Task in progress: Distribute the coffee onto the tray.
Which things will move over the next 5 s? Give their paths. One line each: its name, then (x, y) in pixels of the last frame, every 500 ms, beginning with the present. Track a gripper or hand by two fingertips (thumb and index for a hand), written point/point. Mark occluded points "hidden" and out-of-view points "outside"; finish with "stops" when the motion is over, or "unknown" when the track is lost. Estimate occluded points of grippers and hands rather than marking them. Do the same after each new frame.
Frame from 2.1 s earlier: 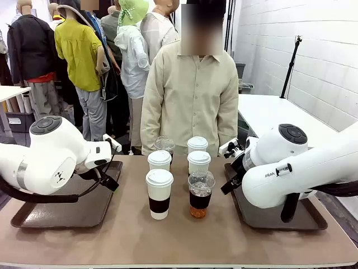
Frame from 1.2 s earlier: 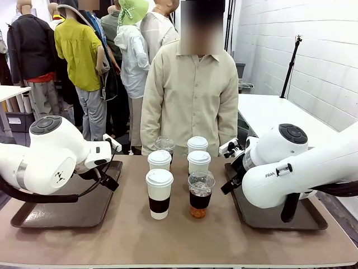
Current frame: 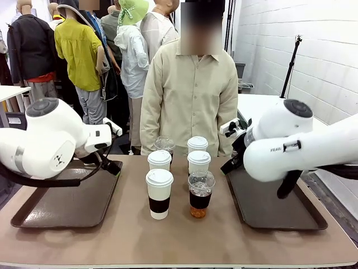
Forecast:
white lidded paper cup with black sleeve: (159, 194) (159, 194) (159, 194) (159, 194) (159, 194) (159, 194) (159, 194) (159, 194) (159, 193) (152, 188) (128, 167)
hand on the left: outside outside outside outside outside (135, 141)/(126, 142) (135, 142)/(123, 147) (160, 157)/(145, 168) (167, 169)/(161, 182) (160, 164)/(149, 176) (137, 145)/(119, 153)
robot's left gripper: (117, 175)/(100, 164) (119, 158)/(101, 146) (117, 156)/(101, 144) (109, 151)/(97, 140) (106, 148)/(96, 137) stops
robot's right gripper: (240, 163)/(224, 173) (244, 150)/(228, 160) (243, 148)/(228, 157) (249, 148)/(235, 157) (249, 148)/(236, 157) (249, 148)/(236, 156) (249, 148)/(236, 156) (249, 148)/(236, 156) (249, 148)/(236, 156) (249, 148)/(236, 156) (248, 150)/(238, 161)

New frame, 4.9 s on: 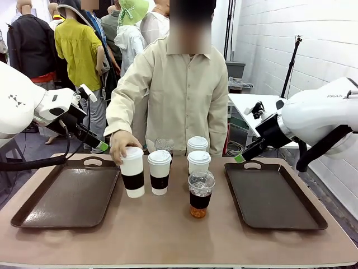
white lidded paper cup with black sleeve: (133, 171) (110, 150) (73, 158) (49, 166) (46, 173) (43, 180) stops
hand on the left: (142, 148)/(125, 157) (119, 132)/(96, 136) (85, 143)/(56, 144) (62, 150)/(31, 148) (57, 150)/(30, 147) (51, 151)/(28, 145) (133, 143)/(125, 142) outside outside outside outside
robot's right gripper: (248, 150)/(237, 160) (247, 154)/(244, 168) (237, 157)/(237, 171) (233, 168)/(235, 182) (233, 169)/(234, 182) (233, 170)/(234, 183) (227, 178)/(230, 192) (223, 180)/(226, 194) (218, 183)/(220, 198) (212, 186)/(214, 201) (209, 188)/(212, 202)

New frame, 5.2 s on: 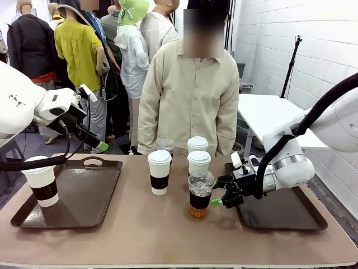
white lidded paper cup with black sleeve: (197, 155) (197, 155) (197, 155) (197, 155) (197, 155) (197, 155) (200, 146) (196, 128) (188, 117) (174, 121) (134, 131)
clear plastic cup of iced coffee: (200, 193) (200, 193) (200, 193) (200, 193) (200, 194) (215, 181) (241, 170) (252, 169) (253, 168) (255, 162) (257, 159)
hand on the left: outside outside outside outside outside outside outside (183, 113)/(179, 121) (184, 114)/(183, 123) (173, 119)/(173, 129) (136, 130)/(130, 136)
hand on the right: outside outside (210, 151)/(216, 156) (206, 140)/(212, 150) (194, 148)/(208, 157) (191, 150)/(207, 157) (193, 145)/(205, 152) (190, 129)/(197, 137) (187, 117)/(188, 125) (188, 123)/(190, 129) (198, 139)/(202, 143)
robot's right gripper: (208, 189)/(211, 203) (204, 189)/(207, 204) (198, 190)/(202, 204) (196, 193)/(199, 204) (195, 195)/(197, 204) (209, 182)/(211, 189) (243, 168)/(244, 175) (249, 171)/(250, 177) (249, 171)/(250, 178) (252, 161)/(252, 166) (257, 161)/(255, 166)

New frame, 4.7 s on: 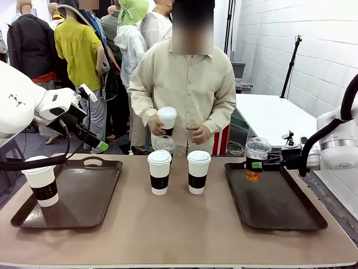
white lidded paper cup with black sleeve: (166, 125) (113, 135) (74, 148) (63, 160) stops
white lidded paper cup with black sleeve: (198, 171) (198, 171) (198, 171) (198, 171) (198, 171) (198, 171) (198, 171) (198, 171) (198, 171) (199, 168) (200, 149)
hand on the left: (165, 123)/(165, 133) (117, 134)/(107, 139) (83, 149)/(67, 147) (86, 158)/(70, 153) (113, 153)/(100, 149) (138, 151)/(127, 148) (149, 155)/(139, 155) outside outside (147, 155)/(141, 156) (152, 148)/(147, 152)
hand on the right: (188, 128)/(192, 134) (204, 146)/(209, 149) (213, 155)/(218, 158) (213, 155)/(218, 157) outside outside outside (212, 144)/(215, 150) (204, 154)/(211, 163) (194, 164)/(206, 176) (195, 149)/(204, 157)
robot's right gripper: (255, 160)/(253, 165) (258, 161)/(255, 166) (259, 162)/(255, 167) (260, 162)/(255, 167) (263, 164)/(258, 169) (270, 169)/(264, 175) (270, 171)/(263, 176) (271, 171)/(265, 176) (271, 171)/(265, 176) (272, 171)/(265, 176) (274, 176)/(268, 181)

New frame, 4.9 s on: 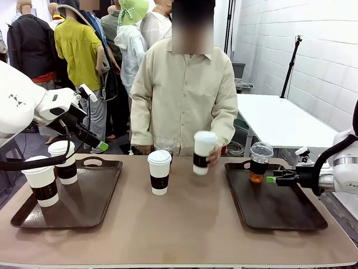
white lidded paper cup with black sleeve: (203, 152) (189, 139) (175, 126) (133, 140) (95, 163) (81, 177) stops
hand on the left: (150, 151)/(145, 155) (159, 137)/(156, 142) (168, 122)/(168, 130) (136, 138)/(125, 143) (106, 161)/(86, 160) (98, 171)/(81, 165) (104, 166)/(88, 158) outside outside outside outside
hand on the right: (197, 151)/(206, 160) (189, 138)/(192, 148) (182, 124)/(178, 135) (188, 136)/(191, 143) (204, 151)/(209, 155) (212, 155)/(219, 157) (215, 156)/(220, 158) outside outside outside outside
robot's right gripper: (274, 174)/(268, 179) (271, 181)/(267, 188) (260, 184)/(259, 193) (247, 183)/(248, 196) (242, 182)/(244, 195) (242, 182)/(244, 195) (242, 182)/(244, 195) (238, 179)/(239, 192) (226, 175)/(228, 188) (214, 171)/(214, 184) (205, 171)/(206, 184)

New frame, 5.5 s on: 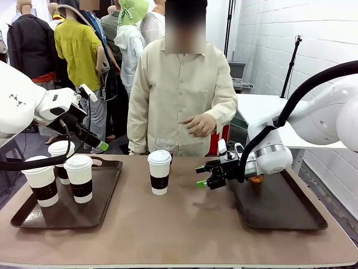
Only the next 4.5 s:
white lidded paper cup with black sleeve: (159, 172) (159, 172) (159, 172) (159, 164) (154, 148) (140, 127) (122, 132) (102, 150) (96, 158) (96, 159)
hand on the left: (142, 156)/(135, 157) (141, 155)/(133, 156) (141, 155)/(133, 157) (137, 146)/(129, 150) (137, 130)/(124, 139) (136, 116)/(130, 127) (130, 126)/(110, 125) (114, 145)/(90, 144) (107, 155)/(88, 150) (122, 145)/(108, 139)
hand on the right: (182, 123)/(187, 128) (162, 147)/(158, 158) (158, 153)/(151, 167) (156, 145)/(150, 157) (149, 126)/(144, 136) (136, 105)/(129, 113) (163, 104)/(159, 111) (201, 145)/(205, 148) (212, 156)/(217, 158) outside
robot's right gripper: (197, 172)/(197, 184) (196, 172)/(196, 184) (207, 171)/(206, 182) (209, 171)/(208, 182) (209, 171)/(208, 182) (209, 171)/(208, 182) (209, 171)/(208, 182) (204, 171)/(203, 182) (196, 166)/(194, 177) (192, 161)/(188, 171)

